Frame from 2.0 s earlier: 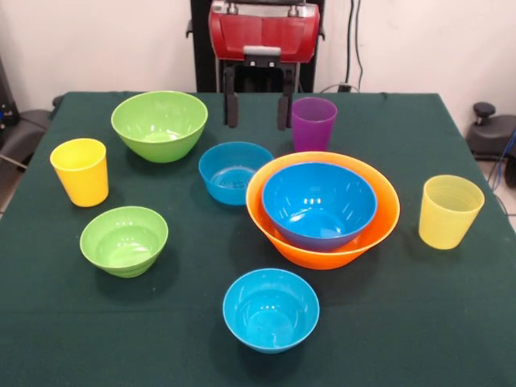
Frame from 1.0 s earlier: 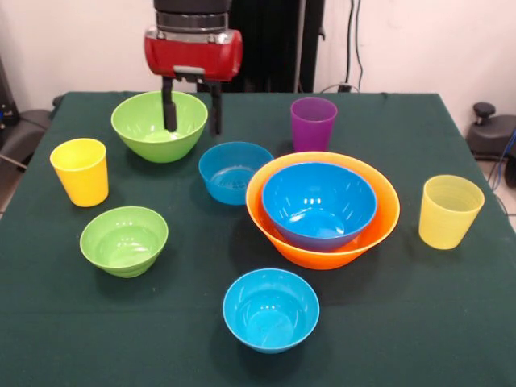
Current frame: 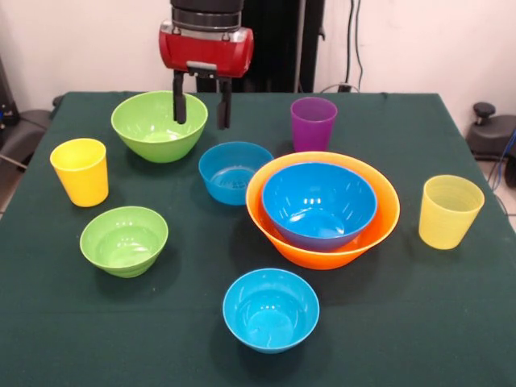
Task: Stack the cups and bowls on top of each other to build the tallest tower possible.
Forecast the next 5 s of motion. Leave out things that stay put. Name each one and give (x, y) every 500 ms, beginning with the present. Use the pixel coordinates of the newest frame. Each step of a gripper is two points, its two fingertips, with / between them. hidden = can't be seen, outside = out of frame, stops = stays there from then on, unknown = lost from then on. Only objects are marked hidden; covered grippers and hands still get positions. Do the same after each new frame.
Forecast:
gripper: (221, 129)/(190, 124) (202, 127)/(174, 121) (191, 136)/(164, 130) (195, 140)/(168, 134) (186, 129)/(159, 123) (198, 147)/(172, 141) (209, 162)/(184, 157) (218, 169)/(196, 164) (196, 145)/(172, 139) (176, 120)/(151, 112) (175, 117)/(150, 110)

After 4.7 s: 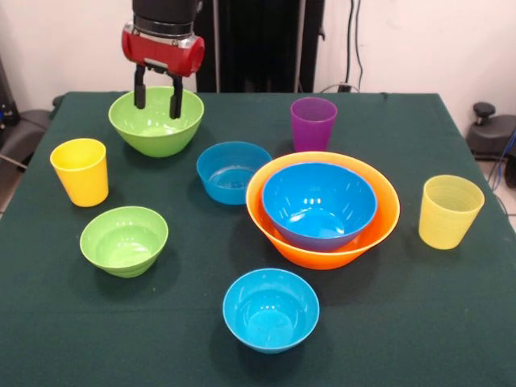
gripper: (173, 118)/(148, 110) (178, 116)/(154, 108) (176, 109)/(155, 100) (175, 104)/(157, 94) (189, 99)/(170, 89) (207, 95)/(187, 84) (197, 104)/(179, 93) (196, 108)/(178, 96) (199, 109)/(180, 97) (200, 124)/(181, 113) (208, 147)/(189, 137)

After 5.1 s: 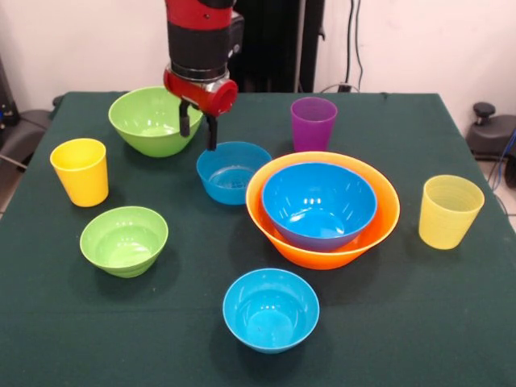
gripper: (210, 150)/(191, 139) (212, 156)/(194, 146) (206, 152)/(187, 142) (199, 139)/(179, 129) (197, 138)/(178, 128) (192, 143)/(172, 133) (181, 144)/(162, 134) (178, 144)/(160, 134) (181, 154)/(163, 144) (183, 162)/(166, 152) (189, 147)/(172, 137)

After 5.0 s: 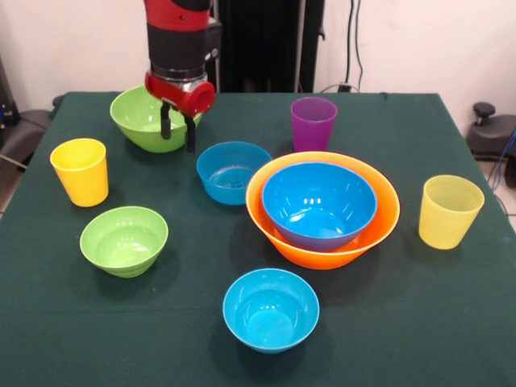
large green bowl: (157, 117) (157, 117) (157, 117) (158, 115) (157, 110) (161, 104) (170, 97) (177, 94) (170, 93) (162, 96) (159, 96)
gripper: (189, 151)/(172, 141) (187, 123)/(169, 113) (178, 121)/(160, 110) (148, 135)/(142, 122) (162, 124)/(160, 111) (160, 122)/(157, 110) (146, 125)/(144, 114) (154, 129)/(152, 118) (164, 129)/(161, 118) (173, 119)/(172, 117) (170, 116)/(170, 114)

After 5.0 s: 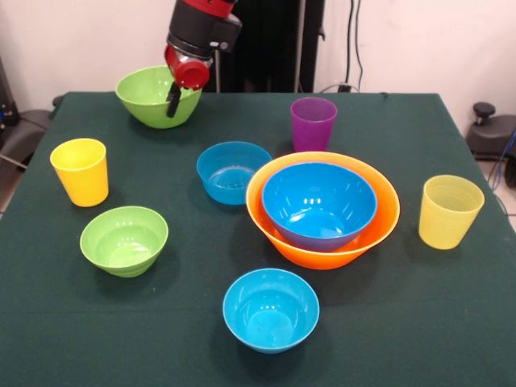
large green bowl: (159, 96) (163, 98) (191, 80) (187, 67) (179, 58) (172, 66) (178, 88) (203, 95) (239, 62) (262, 42) (269, 68)
gripper: (170, 115)/(170, 114) (179, 103)/(179, 103) (201, 82)/(201, 82) (195, 71)/(195, 71) (182, 59)/(182, 59) (179, 74)/(179, 74) (186, 106)/(186, 106) (210, 117)/(210, 117) (248, 74)/(248, 74) (267, 51)/(267, 51) (272, 82)/(272, 82)

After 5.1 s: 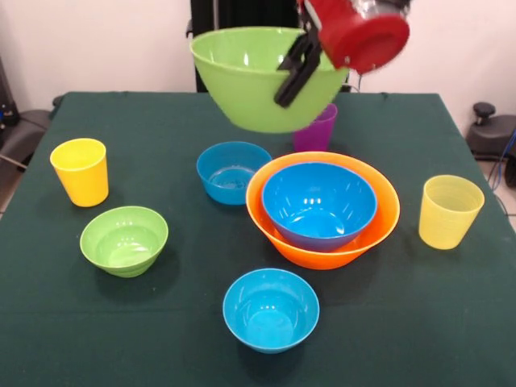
large green bowl: (270, 77) (283, 114) (294, 131) (298, 135) (311, 141) (315, 163) (319, 184) (325, 192) (333, 190) (338, 169) (335, 150)
gripper: (277, 106)/(277, 106) (289, 144)/(289, 144) (298, 161)/(298, 161) (306, 163)/(306, 163) (317, 172)/(317, 172) (322, 197)/(322, 197) (327, 218)/(327, 218) (331, 224)/(331, 224) (340, 218)/(340, 218) (342, 186)/(342, 186) (333, 165)/(333, 165)

